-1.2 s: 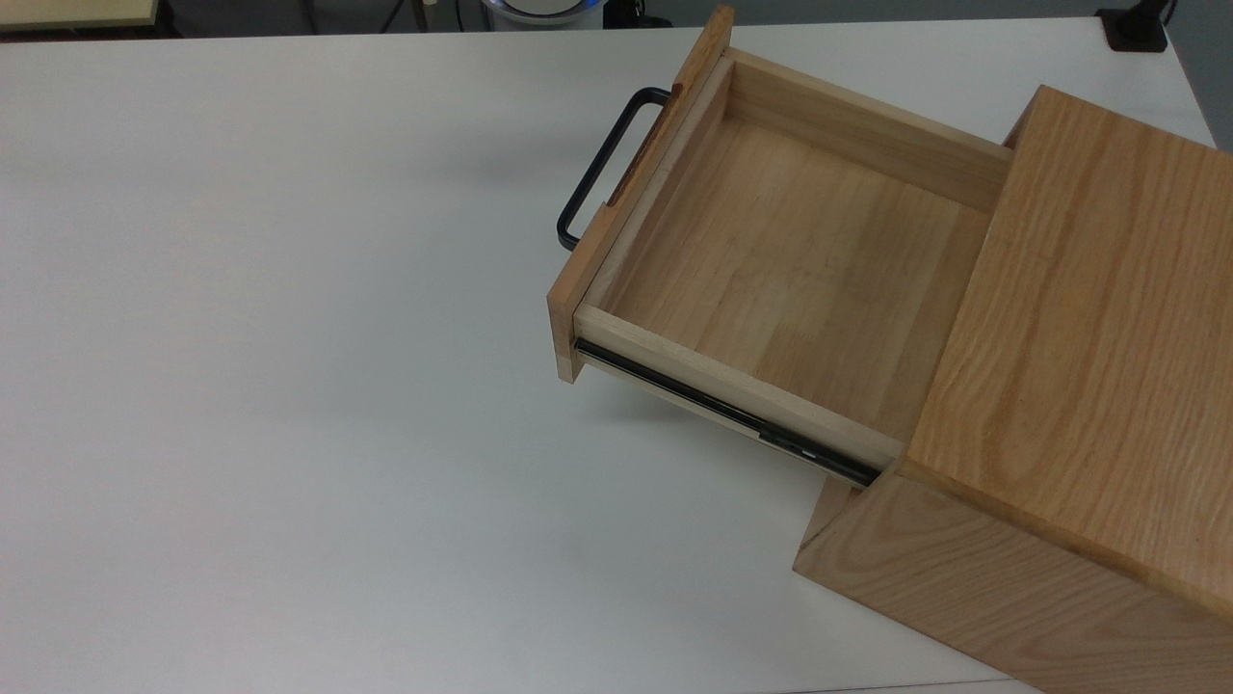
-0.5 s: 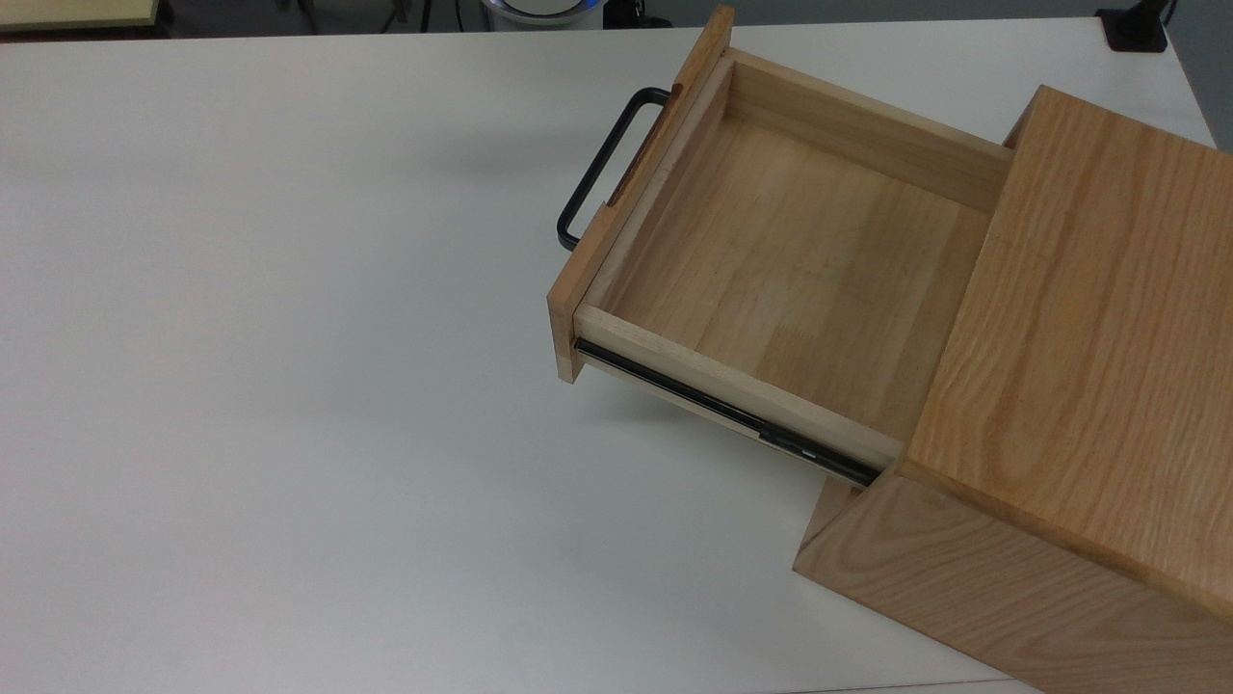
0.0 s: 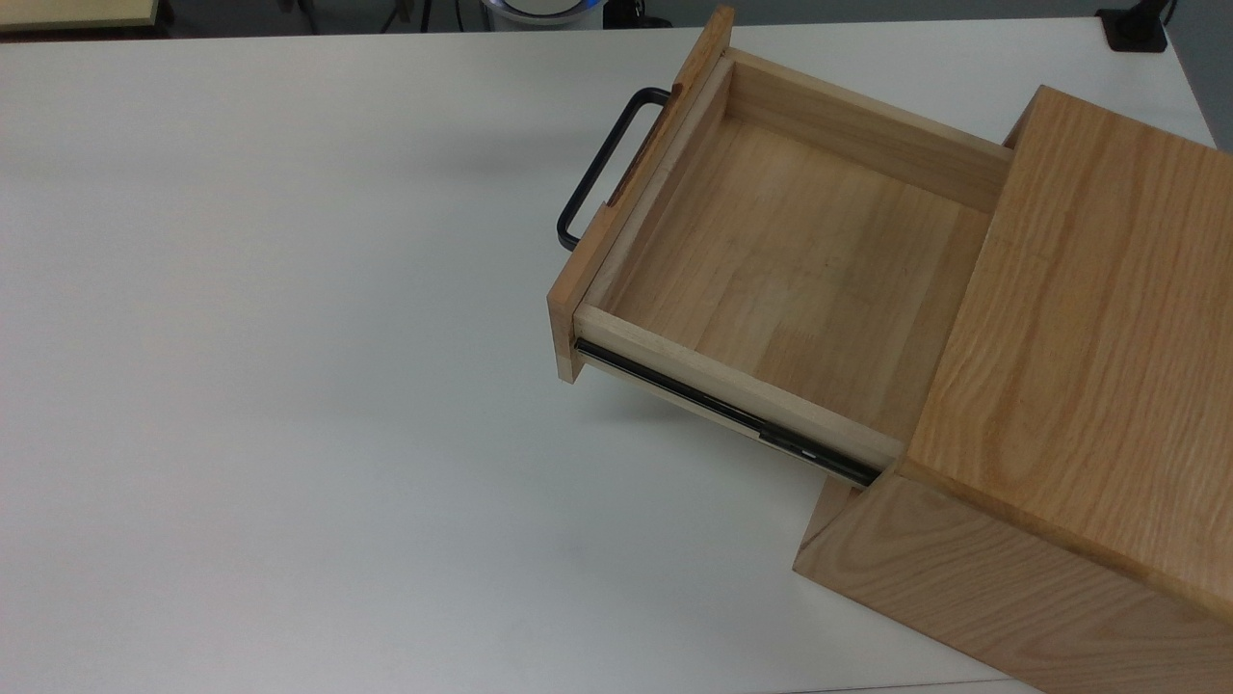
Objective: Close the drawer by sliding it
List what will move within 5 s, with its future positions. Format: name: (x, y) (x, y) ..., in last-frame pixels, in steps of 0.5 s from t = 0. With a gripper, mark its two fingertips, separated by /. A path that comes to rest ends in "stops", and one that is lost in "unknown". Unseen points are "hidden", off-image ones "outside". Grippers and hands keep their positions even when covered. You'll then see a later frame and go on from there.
wooden drawer with black handle: (786, 258) (786, 258) (786, 258) (786, 258) (792, 261) (862, 289) (994, 342) (1078, 376) (1102, 386) (1112, 389) (1112, 389)
black robot gripper: (314, 31)/(408, 21) (318, 33)/(424, 13) (377, 60)/(455, 27) (465, 107)/(486, 92) (547, 171)/(556, 164) (642, 226)/(652, 218) (758, 281)/(768, 274) (830, 320)/(841, 314) (852, 327)/(863, 321) (814, 304)/(830, 295) (627, 181)/(663, 169)

